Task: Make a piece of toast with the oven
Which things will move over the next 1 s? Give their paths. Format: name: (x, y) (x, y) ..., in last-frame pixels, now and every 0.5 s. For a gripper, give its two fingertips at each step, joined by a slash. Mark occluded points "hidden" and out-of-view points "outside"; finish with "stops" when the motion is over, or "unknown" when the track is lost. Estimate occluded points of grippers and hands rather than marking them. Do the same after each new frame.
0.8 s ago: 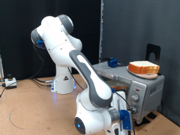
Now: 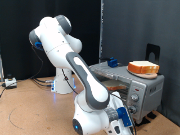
gripper: (131, 111)/(130, 109) (130, 110)/(129, 107) (126, 116)/(123, 101)

